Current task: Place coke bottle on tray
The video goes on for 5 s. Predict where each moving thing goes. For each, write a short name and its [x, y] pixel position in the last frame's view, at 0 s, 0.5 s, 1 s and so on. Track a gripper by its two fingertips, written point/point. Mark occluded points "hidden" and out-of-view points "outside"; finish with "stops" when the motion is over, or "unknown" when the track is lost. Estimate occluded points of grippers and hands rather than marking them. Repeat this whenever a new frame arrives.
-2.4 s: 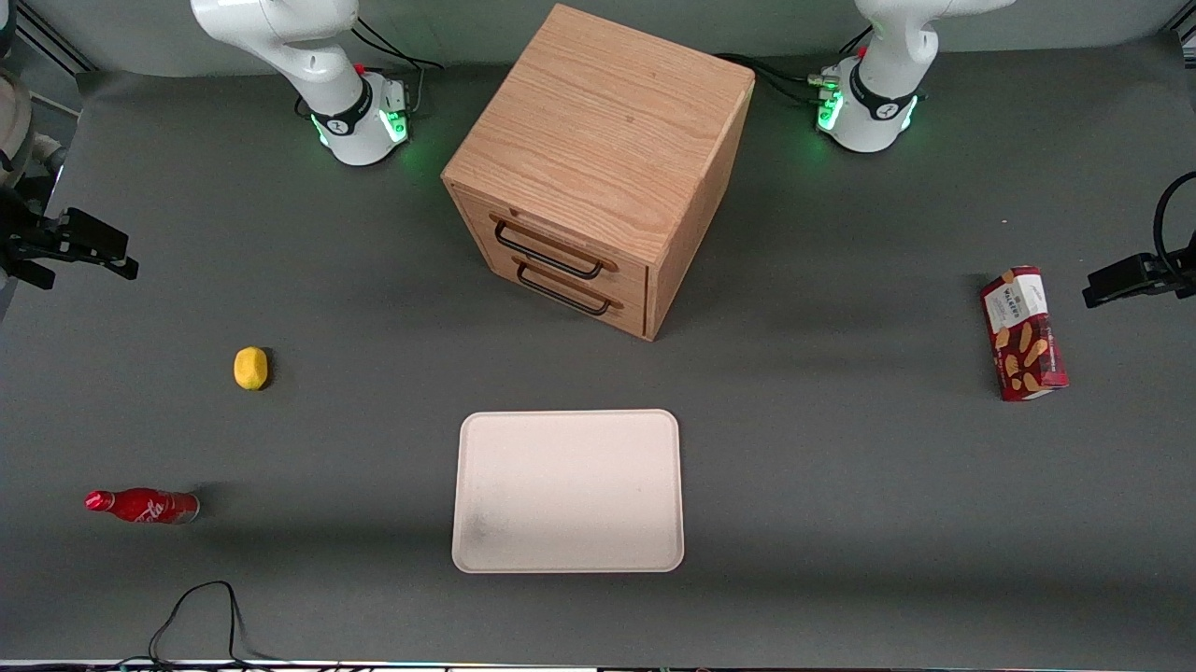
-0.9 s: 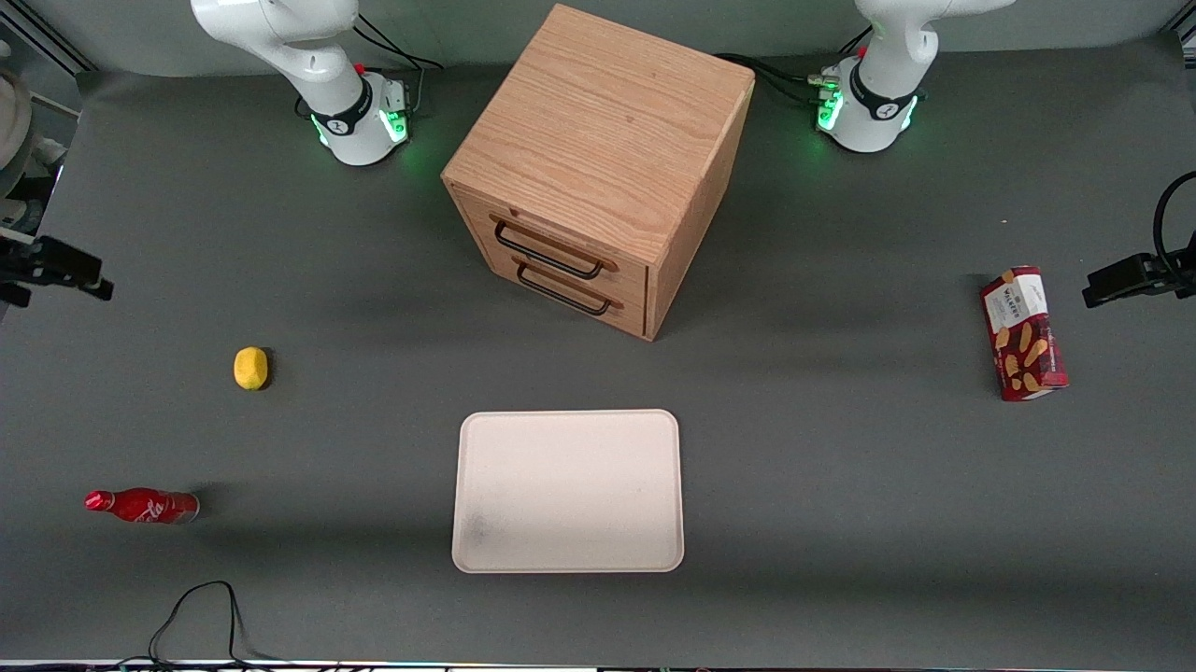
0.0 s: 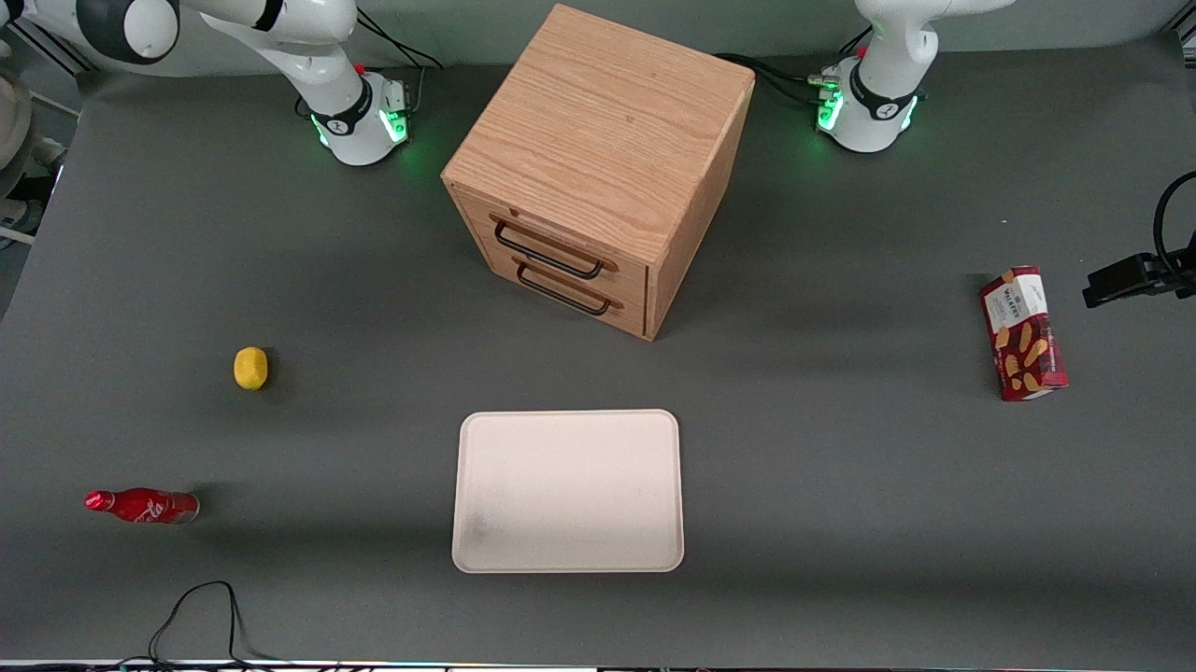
red coke bottle: [146, 506] [146, 506] [146, 506] [146, 506] [146, 506] [146, 506] [138, 503] [119, 497] [69, 462] [25, 393] [75, 378]
gripper: outside outside outside/[40, 467] [20, 502]/[84, 485] [56, 511]/[116, 495] [71, 514]/[130, 497] [88, 510]/[118, 501] [91, 508]/[112, 502] [9, 467]/[35, 459] outside outside/[13, 357]

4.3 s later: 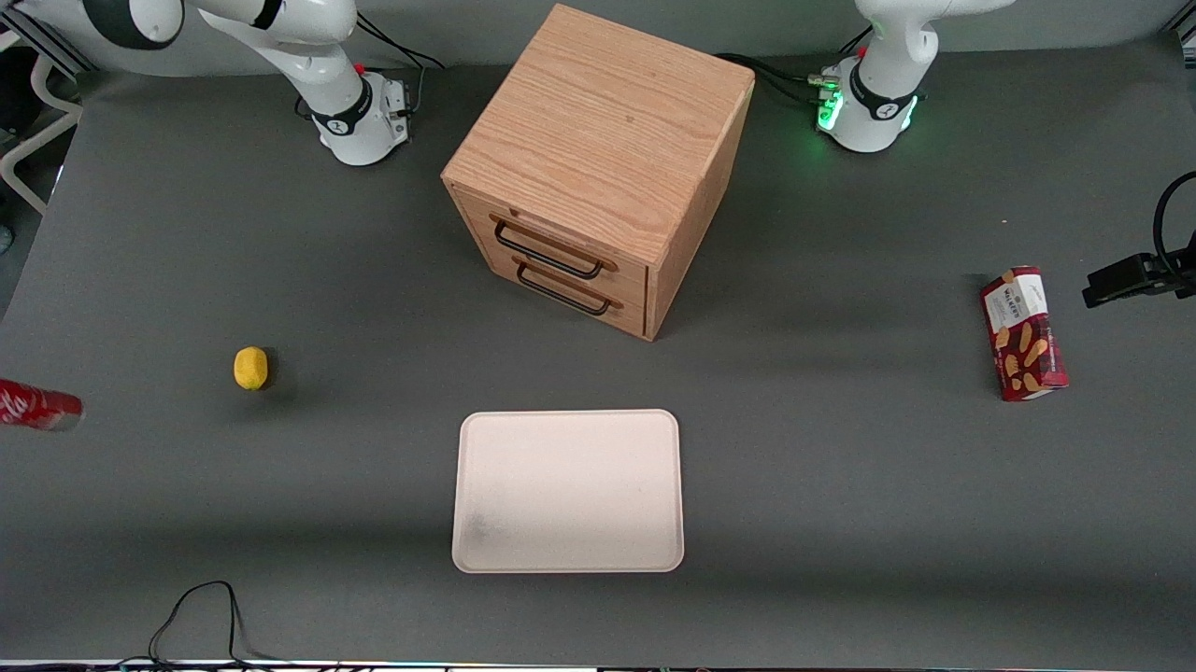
red coke bottle: [22, 403] [29, 376] [199, 397] [379, 403] [440, 405] [470, 458] [474, 481] [476, 502] stops
gripper: outside outside [137, 387]/[165, 375] [344, 392]/[370, 384] [403, 392]/[428, 386] [438, 451]/[461, 447] [448, 489]/[469, 486] [450, 497]/[475, 493] [398, 475]/[463, 465] [267, 365]/[343, 358] [109, 291]/[187, 283]

